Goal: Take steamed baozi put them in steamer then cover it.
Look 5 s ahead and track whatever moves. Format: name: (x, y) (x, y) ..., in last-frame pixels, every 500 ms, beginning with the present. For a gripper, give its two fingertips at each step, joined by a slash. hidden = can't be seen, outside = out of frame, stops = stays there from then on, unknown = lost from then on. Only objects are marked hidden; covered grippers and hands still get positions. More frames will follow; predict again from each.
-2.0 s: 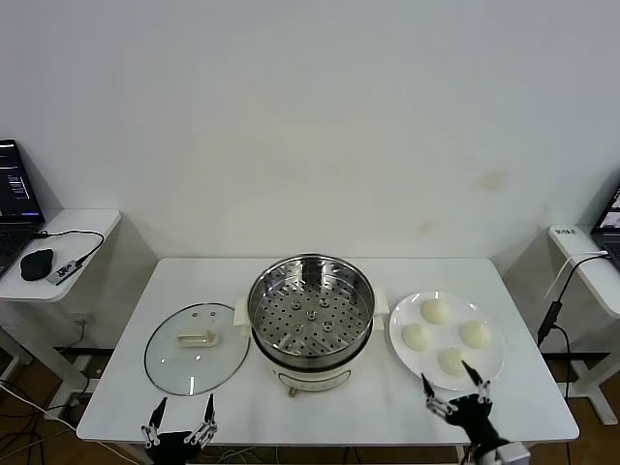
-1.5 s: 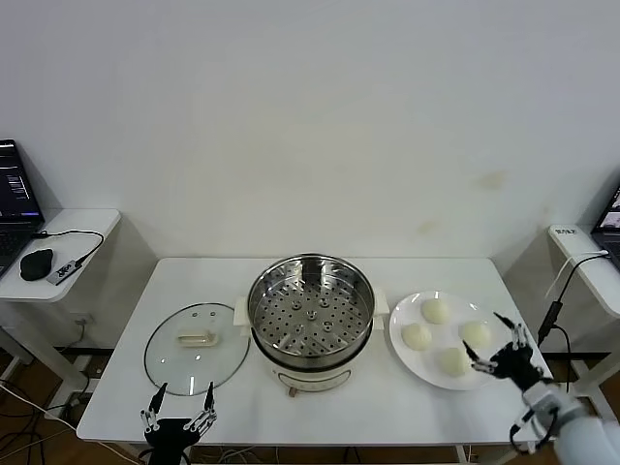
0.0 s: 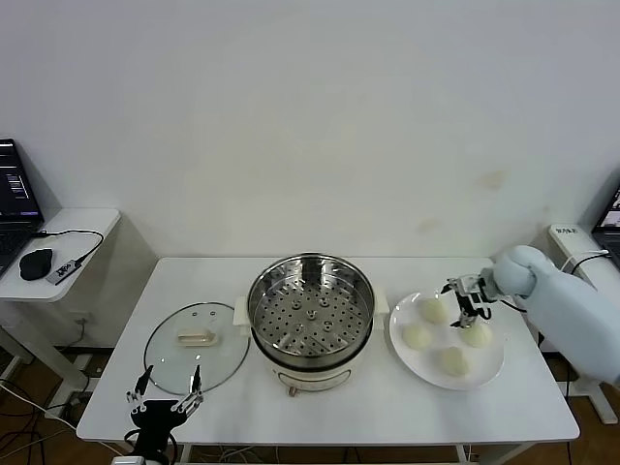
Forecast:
white baozi: (435, 311) (435, 311) (435, 311) (436, 298) (426, 269) (378, 248) (347, 264) (316, 281) (308, 284) stops
robot's right gripper: (442, 294)/(450, 325) (438, 296)/(444, 324) (436, 301)/(440, 321) (438, 294)/(443, 314) (427, 250)/(432, 273) (360, 240)/(370, 264) (313, 272)/(331, 290) (302, 278)/(323, 289) (296, 272)/(328, 285) (324, 246)/(352, 272) (417, 263)/(434, 299)

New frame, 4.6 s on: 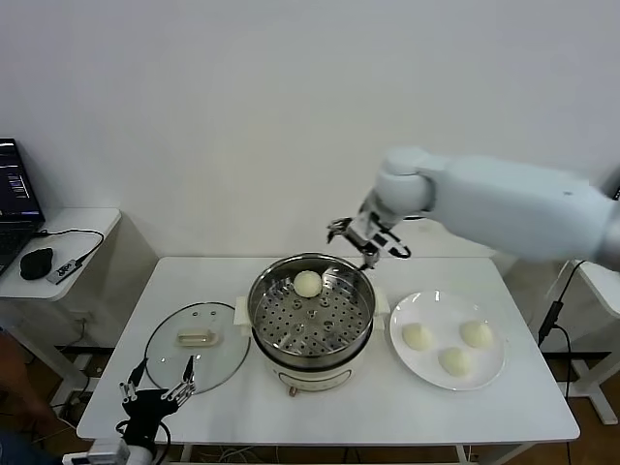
white baozi: (417, 336) (417, 336) (417, 336) (417, 336) (417, 336) (418, 334) (428, 313) (402, 271) (337, 274) (293, 293) (279, 307)
robot's left gripper: (148, 357)/(192, 354) (149, 358)/(193, 356) (145, 360)/(189, 358) (140, 361)/(184, 359) (136, 363)/(181, 360) (136, 363)/(180, 361) (137, 359)/(182, 357) (139, 354)/(183, 352) (134, 351)/(179, 348) (130, 348)/(175, 345) (129, 348)/(174, 345)
robot's right gripper: (340, 244)/(365, 273) (429, 271)/(444, 308) (441, 308)/(451, 344) (429, 321)/(437, 354) (415, 324)/(421, 353) (416, 325)/(420, 348) (427, 305)/(431, 327) (404, 254)/(407, 279) (330, 260)/(331, 285) (286, 287)/(287, 312) (281, 294)/(281, 322)

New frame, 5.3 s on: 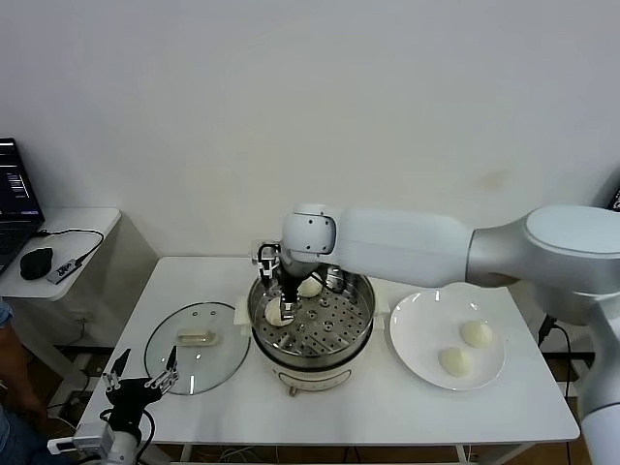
white baozi: (454, 361) (454, 361) (454, 361) (454, 361) (454, 361) (454, 361) (455, 360) (457, 353) (439, 296) (382, 264) (325, 290)
robot's left gripper: (130, 347)/(176, 344) (131, 347)/(177, 345) (137, 355)/(181, 353) (130, 358)/(175, 355) (125, 360)/(170, 357) (124, 360)/(169, 357) (124, 360)/(169, 357) (124, 358)/(169, 355) (127, 354)/(172, 351) (122, 354)/(168, 351) (116, 355)/(162, 351)
robot's right gripper: (283, 287)/(284, 322) (329, 259)/(339, 295) (417, 278)/(431, 315) (460, 316)/(473, 352) (466, 342)/(479, 378) (458, 345)/(468, 379) (455, 351)/(462, 377) (457, 342)/(462, 366) (445, 282)/(450, 306) (372, 247)/(380, 272) (317, 281)/(333, 304)

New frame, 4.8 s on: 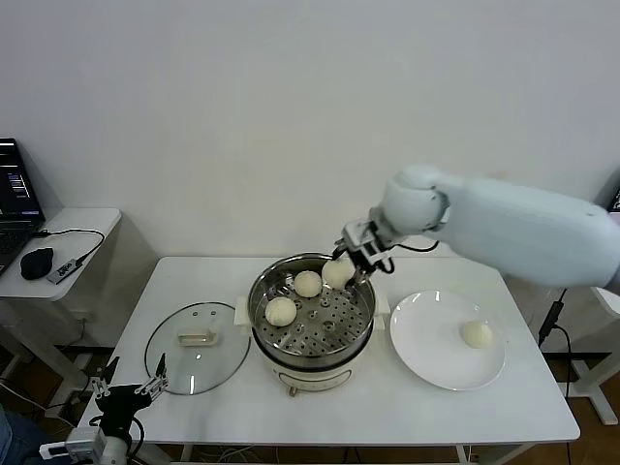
white baozi: (338, 273) (312, 311) (310, 330) (311, 335) stops
white baozi: (476, 334) (476, 334) (476, 334) (476, 334) (476, 334) (476, 334) (476, 334) (476, 334) (475, 334) (475, 333) (467, 322)
robot's right gripper: (334, 264)/(346, 288) (302, 307)/(323, 325) (299, 328)/(325, 339) (295, 324)/(331, 338) (314, 283)/(347, 306) (401, 263)/(419, 298) (462, 296)/(472, 330) (480, 312)/(486, 345) (475, 319)/(480, 349) (475, 323)/(478, 347) (476, 318)/(480, 339)

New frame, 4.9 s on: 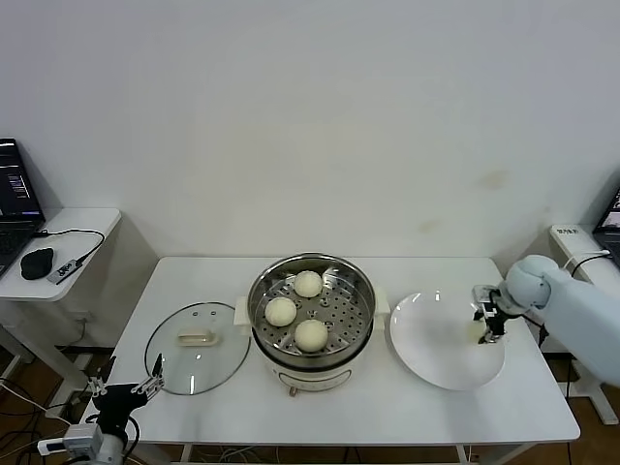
white baozi: (476, 330) (431, 288) (375, 265) (332, 294) (332, 303) stops
robot's left gripper: (116, 354)/(161, 351) (121, 353)/(167, 350) (123, 352)/(168, 350) (121, 353)/(166, 350) (122, 353)/(167, 350) (119, 351)/(165, 348) (123, 351)/(168, 348) (127, 352)/(172, 351) (126, 334)/(163, 351) (163, 329)/(181, 353) (183, 315)/(195, 340)
robot's right gripper: (476, 322)/(480, 343) (450, 276)/(454, 299) (375, 255)/(378, 280) (334, 283)/(336, 307) (333, 292)/(335, 319) (336, 271)/(337, 306) (337, 249)/(326, 285) (367, 228)/(337, 253) (483, 273)/(442, 279) (540, 326)/(494, 324) (550, 349)/(503, 344)

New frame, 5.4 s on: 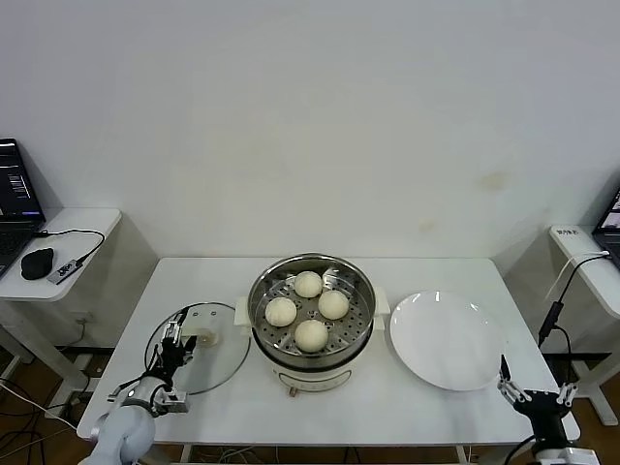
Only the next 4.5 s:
glass lid with cream handle: (198, 349) (198, 349) (195, 347) (175, 337) (154, 317) (207, 306) (273, 302) (298, 302) (312, 302) (309, 302)
robot's left gripper: (189, 306)/(199, 330) (190, 303)/(199, 326) (196, 311)/(199, 320) (181, 306)/(182, 308) (140, 282)/(142, 284) (191, 261)/(193, 264) (272, 262)/(273, 265) (315, 258)/(316, 260) (314, 262)/(314, 264) (308, 261)/(308, 264)
robot's right gripper: (552, 358)/(505, 353) (549, 362)/(502, 357) (547, 361)/(500, 357) (545, 359)/(499, 356) (539, 358)/(493, 357) (527, 361)/(481, 363) (516, 365)/(471, 369) (511, 370)/(467, 374) (506, 373)/(462, 378) (501, 374)/(458, 380)

